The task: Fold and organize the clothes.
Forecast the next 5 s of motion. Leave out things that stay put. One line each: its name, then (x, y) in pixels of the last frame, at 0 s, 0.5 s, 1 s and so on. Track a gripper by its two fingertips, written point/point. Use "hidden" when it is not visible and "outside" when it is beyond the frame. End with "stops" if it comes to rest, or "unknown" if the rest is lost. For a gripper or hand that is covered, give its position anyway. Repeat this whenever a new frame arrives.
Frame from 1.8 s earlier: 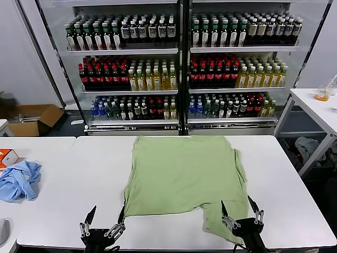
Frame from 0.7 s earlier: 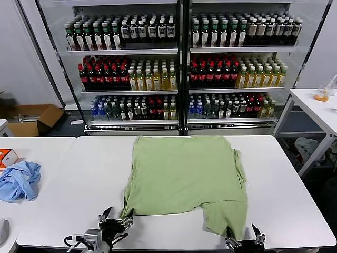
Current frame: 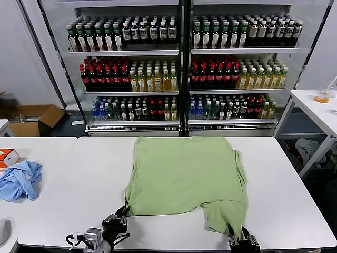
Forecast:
light green polo shirt: (189, 179) (187, 176) (186, 173) (186, 166) (186, 162) (186, 161) (186, 161) (186, 161) (187, 163) (189, 170) (189, 180)
robot's left gripper: (126, 208)/(128, 208) (126, 200)/(127, 200) (126, 188)/(127, 188) (127, 177)/(128, 177) (129, 166)/(130, 166) (128, 165)/(133, 164) (124, 172)/(139, 171) (130, 175)/(140, 175) (138, 178)/(140, 178) (135, 185)/(136, 185) (128, 203)/(129, 203)
robot's right gripper: (238, 238)/(231, 239) (236, 215)/(234, 215) (240, 187)/(238, 187) (241, 167)/(240, 167) (242, 161)/(241, 161) (243, 163)/(235, 165) (252, 173)/(234, 176) (246, 179)/(234, 181) (240, 182)/(238, 183) (244, 188)/(243, 189) (250, 205)/(248, 205)

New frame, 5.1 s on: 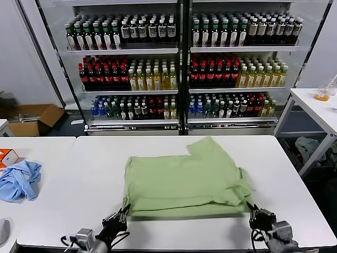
light green polo shirt: (189, 183) (187, 192) (187, 196) (187, 196) (187, 196) (187, 195) (186, 194) (186, 194) (187, 194) (187, 197) (188, 204)
robot's left gripper: (126, 207)/(128, 207) (117, 216)/(124, 216) (103, 202)/(123, 204) (107, 181)/(127, 182) (116, 167)/(134, 168) (120, 163)/(137, 165) (124, 165)/(134, 165) (129, 167)/(130, 167) (129, 164)/(130, 164) (128, 168)/(129, 168) (128, 183)/(129, 183)
robot's right gripper: (250, 209)/(249, 210) (254, 212)/(244, 215) (257, 187)/(235, 193) (242, 162)/(222, 166) (229, 147)/(212, 151) (222, 145)/(205, 147) (215, 152)/(204, 153) (209, 154)/(207, 154) (213, 149)/(212, 149) (224, 151)/(223, 151) (235, 169)/(234, 169)

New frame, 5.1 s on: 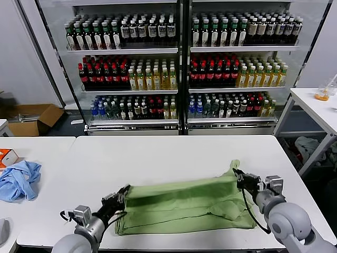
light green polo shirt: (189, 205) (189, 208) (189, 208) (189, 208) (183, 207) (162, 205) (131, 201) (135, 201) (148, 201) stops
robot's left gripper: (128, 188)/(129, 188) (125, 193)/(130, 193) (117, 196)/(135, 196) (117, 205)/(134, 204) (121, 205)/(126, 204) (88, 197)/(90, 197) (67, 176)/(69, 175) (116, 167)/(117, 166) (151, 176)/(151, 175) (157, 179)/(164, 175) (125, 181)/(141, 176)
robot's right gripper: (236, 172)/(235, 172) (238, 182)/(232, 183) (246, 181)/(228, 184) (247, 180)/(226, 184) (248, 177)/(226, 181) (250, 172)/(228, 176) (249, 172)/(228, 176) stops

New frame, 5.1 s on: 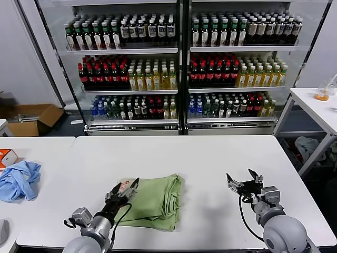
light green polo shirt: (148, 202) (148, 202) (149, 202) (153, 203) (145, 200) (82, 182) (83, 180) (109, 181) (133, 181) (140, 181) (139, 181)
robot's left gripper: (121, 183)/(137, 179) (116, 192)/(133, 188) (119, 196)/(133, 191) (129, 194)/(132, 192) (125, 186)/(126, 185) (62, 159)/(63, 158) (87, 167)/(88, 166) (135, 170)/(136, 170) (162, 164)/(167, 165) (141, 155)/(159, 156) (89, 164)/(111, 162)
robot's right gripper: (249, 169)/(228, 173) (250, 169)/(228, 172) (250, 168)/(229, 172) (250, 168)/(229, 172) (250, 166)/(229, 169) (248, 163)/(226, 166) (248, 164)/(226, 168) (248, 165)/(226, 168) (247, 163)/(226, 167) (232, 164)/(212, 167) (194, 167)/(176, 169)

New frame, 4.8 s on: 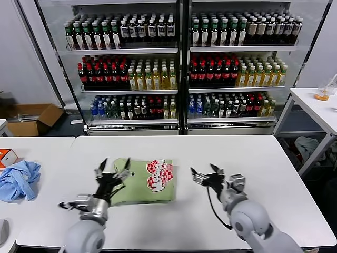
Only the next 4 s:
light green polo shirt: (140, 181) (139, 181) (139, 181) (144, 179) (166, 172) (186, 166) stops
robot's left gripper: (107, 158)/(128, 157) (76, 171)/(99, 168) (73, 176)/(96, 173) (76, 178)/(99, 175) (80, 177)/(103, 175) (84, 176)/(107, 174) (91, 177)/(113, 176) (96, 177)/(119, 178) (94, 176)/(118, 178)
robot's right gripper: (208, 165)/(190, 168) (180, 169)/(163, 171) (170, 172)/(158, 173) (169, 170)/(167, 170) (189, 162)/(188, 163) (216, 149)/(211, 150) (238, 151)/(221, 154) (257, 158)/(234, 162) (261, 159)/(236, 163)

